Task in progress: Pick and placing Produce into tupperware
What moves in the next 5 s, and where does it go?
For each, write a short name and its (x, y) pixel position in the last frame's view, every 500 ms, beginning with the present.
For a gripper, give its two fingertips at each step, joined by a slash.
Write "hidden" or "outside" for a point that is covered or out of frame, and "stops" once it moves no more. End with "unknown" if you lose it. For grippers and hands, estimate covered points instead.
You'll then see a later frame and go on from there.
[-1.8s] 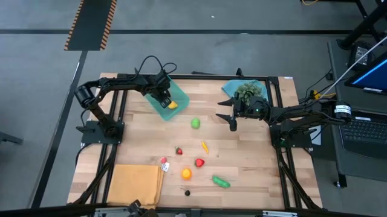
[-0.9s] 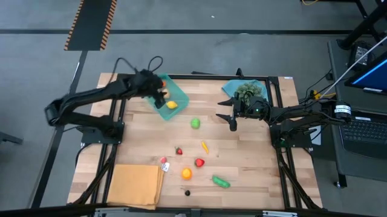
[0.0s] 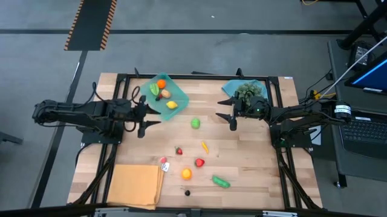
robot's left gripper: (161, 114)/(161, 122) (162, 128)/(161, 135) (163, 141)/(162, 148) (164, 148)/(164, 155) (164, 149)/(164, 155) (162, 157)/(162, 163) (163, 159)/(164, 164) (165, 160)/(166, 166) (168, 161)/(168, 166) (167, 161)/(167, 164) (164, 158)/(164, 159)

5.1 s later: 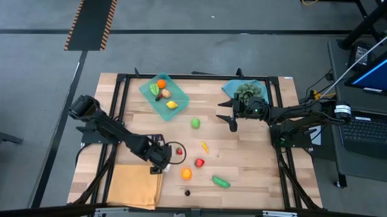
small pink toy fruit: hidden hidden (176, 121) (174, 119) (172, 111) (168, 101) (165, 93) (165, 91) (160, 91) hidden hidden
robot's left gripper: (164, 155)/(164, 155) (167, 134)/(167, 134) (175, 121)/(175, 122) (175, 120)/(175, 120) (173, 112)/(173, 112) (168, 99)/(168, 99) (165, 94)/(166, 94) (165, 93)/(165, 93) (159, 94)/(159, 94) (161, 101)/(161, 101) (162, 107)/(162, 107)

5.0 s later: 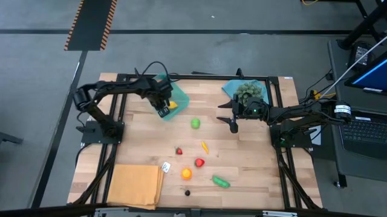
robot's left gripper: (162, 107)/(162, 107) (163, 107)/(164, 109) (169, 97)/(170, 101) (175, 101)/(175, 106) (173, 121)/(173, 125) (173, 123)/(173, 129) (174, 127)/(173, 136) (177, 134)/(175, 143) (181, 138)/(178, 147) (181, 140)/(178, 149) (182, 142)/(180, 151)

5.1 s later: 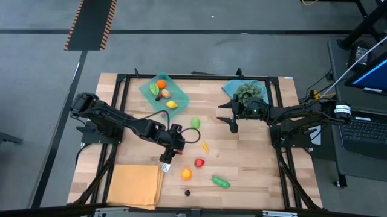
small red strawberry: (179, 151) hidden hidden hidden hidden hidden (173, 119) (173, 118) (172, 116) (168, 100) (164, 89)
robot's left gripper: (182, 143)/(179, 152) (181, 147)/(177, 154) (181, 148)/(178, 155) (181, 148)/(178, 155) (180, 149)/(178, 153) (177, 132)/(176, 137) (174, 117)/(174, 122) (177, 116)/(177, 121) (175, 114)/(175, 119) (171, 97)/(173, 101) (164, 86)/(167, 90)

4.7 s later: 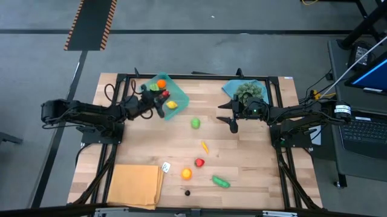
small red strawberry: (165, 93) (163, 86) (163, 82) (164, 81) (166, 81) hidden hidden hidden hidden hidden hidden
robot's left gripper: (167, 91)/(170, 95) (163, 84)/(166, 88) (166, 77)/(170, 80) (169, 78)/(172, 82) (166, 79)/(168, 83) (168, 85)/(170, 89) (174, 93)/(176, 97) (174, 93)/(176, 97) (174, 92)/(176, 98) (175, 91)/(177, 97) (171, 83)/(173, 89)

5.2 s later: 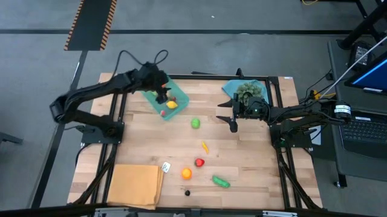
robot's left gripper: (168, 82)/(170, 89) (167, 96)/(169, 103) (168, 114)/(166, 121) (168, 121)/(166, 127) (171, 127)/(169, 133) (173, 138)/(171, 143) (173, 145)/(171, 149) (176, 160)/(174, 166) (179, 177)/(177, 184) (183, 181)/(181, 187) (185, 180)/(182, 187)

